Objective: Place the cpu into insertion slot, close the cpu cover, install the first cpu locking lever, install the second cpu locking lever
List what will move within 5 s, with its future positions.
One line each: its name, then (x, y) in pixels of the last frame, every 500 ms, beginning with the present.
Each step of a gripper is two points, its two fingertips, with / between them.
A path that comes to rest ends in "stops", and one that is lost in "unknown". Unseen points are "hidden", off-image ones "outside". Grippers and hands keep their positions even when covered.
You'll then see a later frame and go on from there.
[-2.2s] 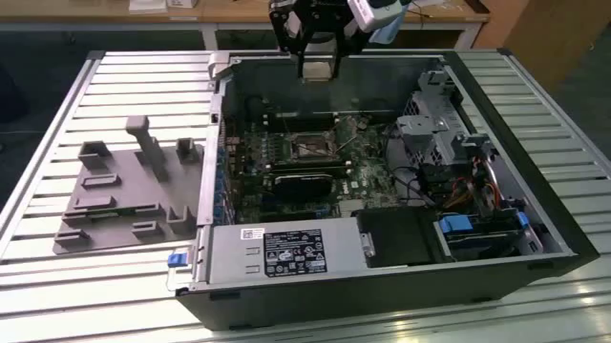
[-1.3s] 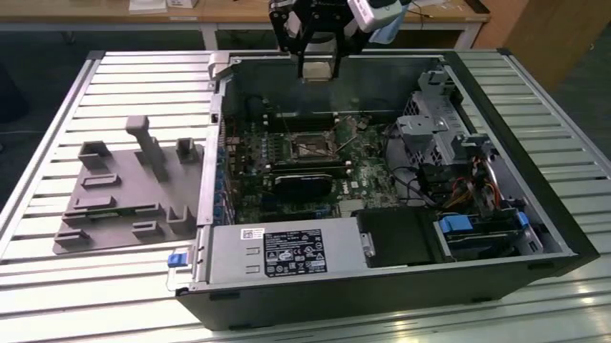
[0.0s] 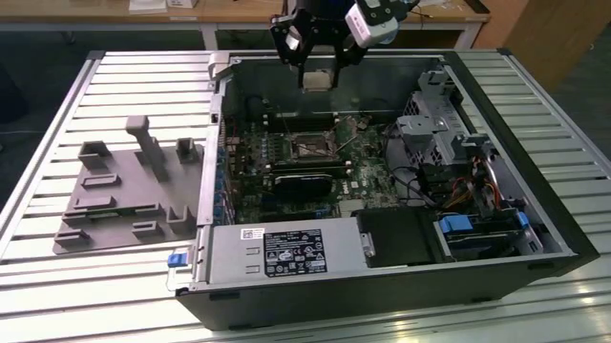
square silver CPU: (317, 82) (316, 87) (316, 92) (315, 97) (315, 102) (315, 106) (316, 111) (316, 113) (316, 115) stops
gripper: (330, 91)/(302, 90) (329, 95)/(302, 95) (329, 101)/(302, 101) (328, 106)/(302, 106) (327, 110)/(302, 110) (327, 114)/(301, 114) (327, 117)/(302, 117) (327, 120)/(302, 119) (328, 122)/(303, 119) (329, 124)/(304, 120) (329, 127)/(306, 121)

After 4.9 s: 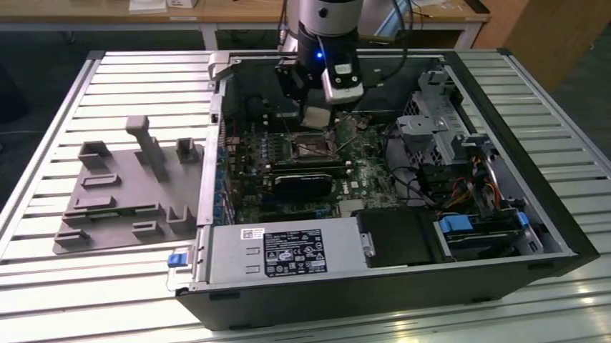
gripper: (329, 126)/(305, 121) (329, 129)/(306, 121) (330, 131)/(308, 122) (330, 132)/(309, 121) (330, 133)/(310, 121) (330, 135)/(311, 122) (330, 137)/(313, 123) (330, 138)/(314, 124) (329, 140)/(315, 125) stops

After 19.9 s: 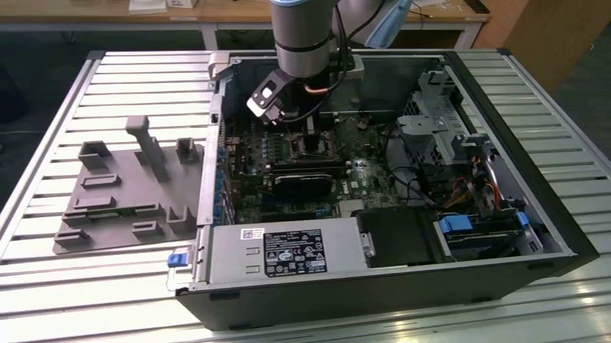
gripper: (311, 153)/(310, 142) (311, 150)/(311, 145) (311, 147)/(311, 147) (311, 147)/(311, 147) (311, 148)/(311, 148) (311, 149)/(311, 149) (311, 149)/(311, 149) (311, 149)/(311, 149) (311, 148)/(311, 148) (311, 145)/(311, 145) (312, 140)/(312, 140)

